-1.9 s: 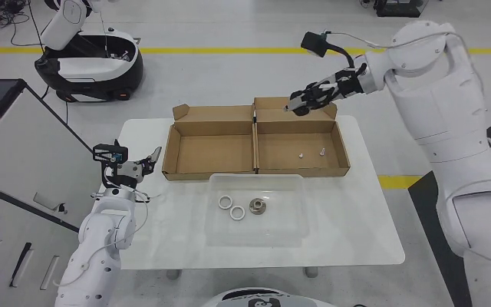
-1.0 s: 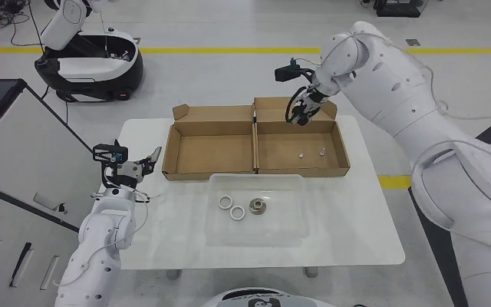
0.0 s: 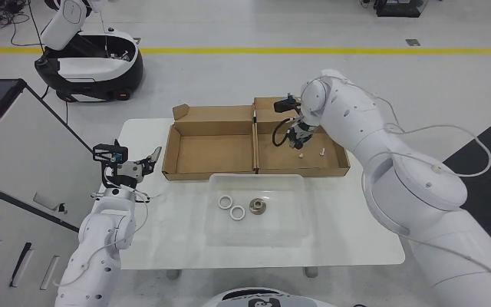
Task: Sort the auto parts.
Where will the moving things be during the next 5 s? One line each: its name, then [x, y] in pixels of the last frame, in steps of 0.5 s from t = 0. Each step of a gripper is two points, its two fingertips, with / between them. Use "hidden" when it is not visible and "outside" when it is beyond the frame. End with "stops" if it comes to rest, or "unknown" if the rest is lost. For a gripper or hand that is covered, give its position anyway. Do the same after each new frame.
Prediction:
small metal bolt: [292, 146] [290, 153] [291, 157] [292, 159] [280, 162] [273, 161] [268, 161] stops
robot's right gripper: [294, 146]/[295, 146] [293, 155]/[293, 155] [293, 158]/[294, 158] [295, 159]/[295, 159] [284, 156]/[301, 157] [277, 136]/[308, 137] [281, 122]/[306, 119] [282, 113]/[299, 110] [317, 135]/[316, 138] [358, 143]/[341, 156] [362, 143]/[341, 157]

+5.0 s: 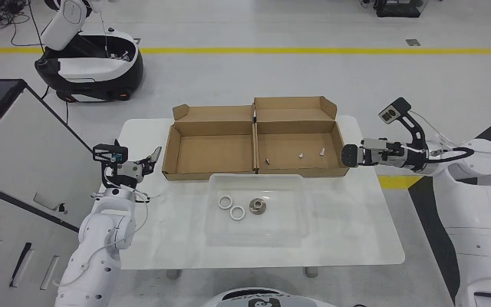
robot's left gripper: [113, 143]/[162, 149] [139, 123]/[188, 148] [176, 113]/[213, 153] [235, 127]/[251, 176] [266, 154]/[263, 206] [263, 172]/[258, 220] [262, 182]/[259, 227] [259, 182]/[260, 225] [258, 182]/[259, 223] [258, 182]/[260, 223] [256, 187]/[259, 228]

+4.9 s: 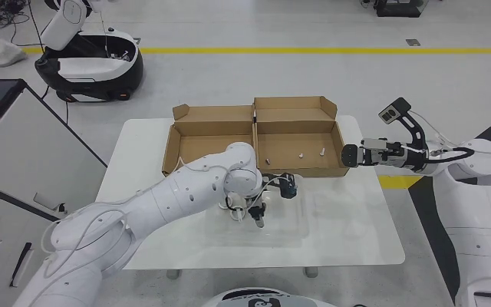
robot's left gripper: [258, 187]/[260, 229] [257, 190]/[259, 221] [258, 195]/[259, 215] [258, 196]/[260, 215] [258, 196]/[260, 215] [258, 197]/[260, 217] [258, 196]/[260, 216] [257, 197]/[259, 213] [257, 198]/[258, 211] [257, 200]/[258, 207] [260, 193]/[260, 200]

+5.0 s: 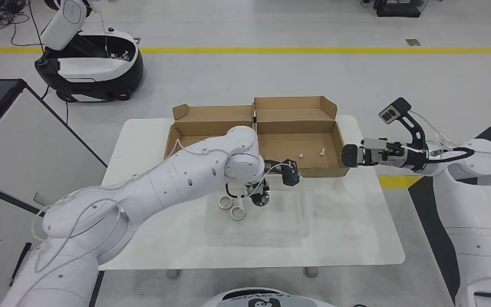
round metal flange: [260, 198] [256, 200] [262, 199] [259, 180] [247, 158] [229, 148] [219, 147] [216, 149] [193, 145] [175, 139] [180, 140]
robot's left gripper: [260, 193]/[260, 200] [256, 194]/[256, 201] [262, 194]/[262, 200] [259, 176]/[259, 182] [248, 149]/[246, 156] [228, 141]/[222, 150] [220, 138]/[213, 148] [220, 138]/[212, 148] [193, 134]/[181, 145] [178, 128]/[164, 138] [183, 129]/[170, 140]

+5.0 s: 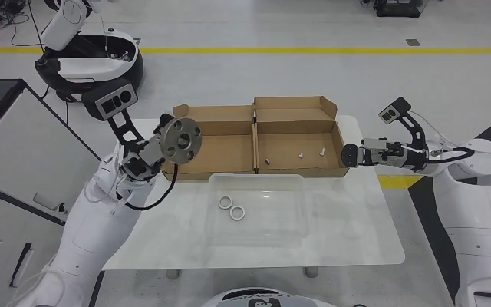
round metal flange: [180, 140] [163, 136] [146, 137] [131, 139] [140, 134] [196, 118] [251, 113] [257, 125] [248, 130] [236, 134] [232, 146]
robot's left gripper: [183, 129]/[170, 140] [157, 122]/[141, 134] [180, 129]/[168, 139] [136, 125]/[117, 138] [137, 123]/[119, 136] [200, 114]/[189, 121] [255, 96]/[255, 102] [254, 125]/[256, 131] [246, 126]/[249, 130] [234, 130]/[238, 135] [231, 143]/[234, 147]

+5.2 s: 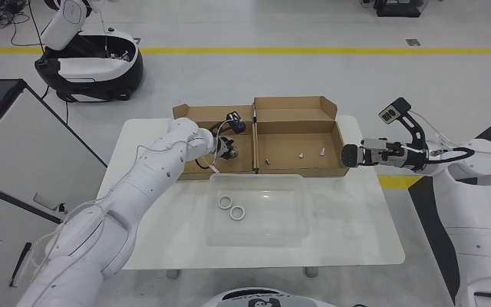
robot's left gripper: [230, 147]/[233, 152] [229, 153]/[233, 158] [226, 129]/[245, 156] [251, 133]/[262, 170] [251, 172]/[253, 218] [247, 178]/[241, 225] [258, 177]/[246, 223] [253, 193]/[247, 217] [251, 195]/[245, 218] [252, 188]/[242, 224] [251, 190]/[242, 226]

